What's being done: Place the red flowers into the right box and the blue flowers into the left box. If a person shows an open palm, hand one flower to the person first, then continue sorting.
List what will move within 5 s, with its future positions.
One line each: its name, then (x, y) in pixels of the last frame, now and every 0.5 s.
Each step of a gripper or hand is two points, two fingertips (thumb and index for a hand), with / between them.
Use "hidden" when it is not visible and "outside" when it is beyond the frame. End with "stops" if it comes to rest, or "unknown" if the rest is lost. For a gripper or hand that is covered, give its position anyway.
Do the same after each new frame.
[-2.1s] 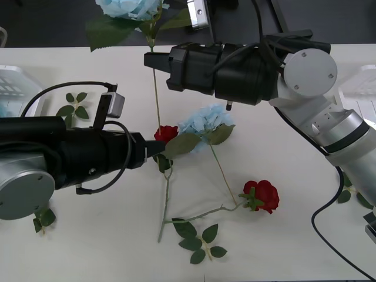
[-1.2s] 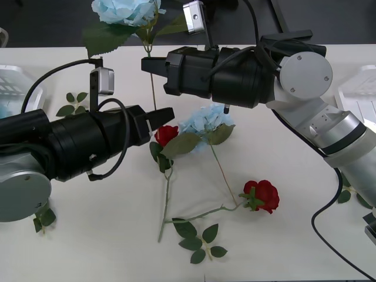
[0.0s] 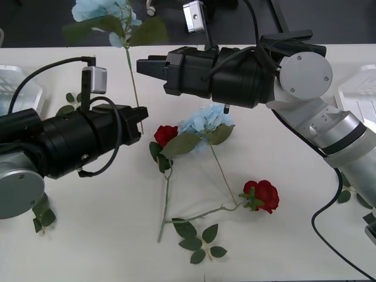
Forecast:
light blue hydrangea: (117, 38) (28, 53) hidden hidden hidden hidden hidden hidden hidden hidden hidden
red rose with bare stem: (238, 203) (238, 203) (238, 203) (238, 203) (238, 203) (238, 203) (238, 203) (238, 203) (237, 203) (259, 186) (318, 143)
robot's left gripper: (145, 111)/(145, 111) (46, 138)/(45, 138) outside outside outside outside (21, 166)/outside (91, 167)/(54, 175) (141, 170)/(108, 172) (180, 173)/(150, 167) (183, 175)/(155, 167)
robot's right gripper: (137, 62)/(146, 59) (134, 78)/(152, 76) (172, 110)/(193, 126) (214, 157)/(234, 187) (244, 184)/(262, 217) (245, 207)/(265, 238) (227, 197)/(244, 227) (223, 199)/(237, 222) (229, 210)/(230, 210) (234, 190)/(234, 191) (296, 129)/(296, 130)

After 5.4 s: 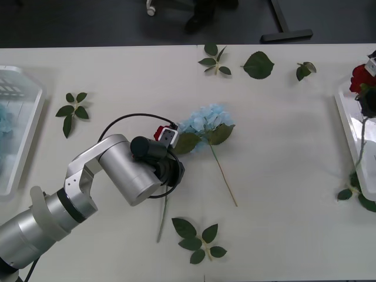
red rose with bare stem: (364, 109) hidden hidden (372, 111) stops
red rose with leaves: (164, 167) (164, 166) (138, 146) (125, 101) (150, 49) (176, 39) (191, 40) (189, 40) (189, 40) (189, 41) (202, 44)
light blue hydrangea: (204, 140) (214, 142) stops
robot's left gripper: (181, 172)/(161, 165) (169, 167)/(168, 167) (141, 154)/(141, 153) (124, 117)/(123, 117) (148, 40)/(148, 40) (196, 40)/(195, 41) (206, 39)/(206, 39) (205, 41)/(204, 41) (205, 41)/(204, 41) (205, 41)/(204, 41) (214, 32)/(196, 49)
robot's right gripper: (366, 112)/(366, 112) outside outside outside (366, 114)/outside (315, 106)/(320, 96) (273, 109)/(266, 96) (254, 109)/(245, 95) (237, 127)/(230, 113) (230, 119)/(230, 118) (231, 120)/(231, 120)

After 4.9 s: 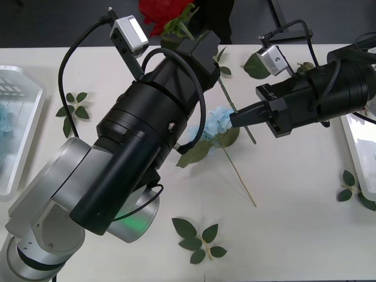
red rose with leaves: (189, 41) (251, 55) (313, 69) hidden hidden hidden hidden hidden hidden hidden hidden
robot's left gripper: (211, 35)/(198, 47) (222, 25)/(190, 54) (222, 25)/(190, 54) (208, 49)/(182, 75) (151, 93)/(120, 88) (116, 145)/(100, 116) (91, 160)/(85, 126) (95, 167)/(93, 134) stops
robot's right gripper: (230, 120)/(230, 119) (251, 124)/(251, 124) (326, 114)/(326, 114) outside outside outside (364, 130)/outside (302, 119)/(318, 112) (260, 144)/(284, 133) (224, 153)/(249, 142) (220, 164)/(244, 152)

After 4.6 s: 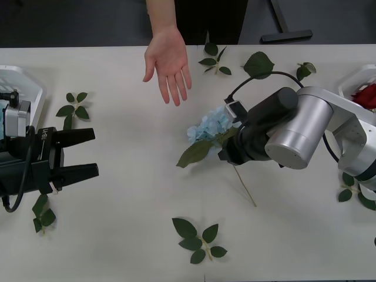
light blue hydrangea: (216, 142) (216, 142) (216, 142) (237, 74) (237, 25) (219, 15) hidden hidden hidden hidden hidden
human hand: (145, 80)/(167, 103) (137, 78)/(159, 99) (134, 76)/(156, 96) (136, 75)/(156, 94) (158, 62)/(174, 76) (189, 45)/(200, 52) outside outside outside outside outside
robot's right gripper: (222, 155)/(247, 143) (220, 164)/(244, 152) (225, 159)/(228, 157) (231, 119)/(231, 119) (237, 28)/(238, 28) outside outside outside outside (282, 88)/(281, 63) (307, 104)/(301, 78)

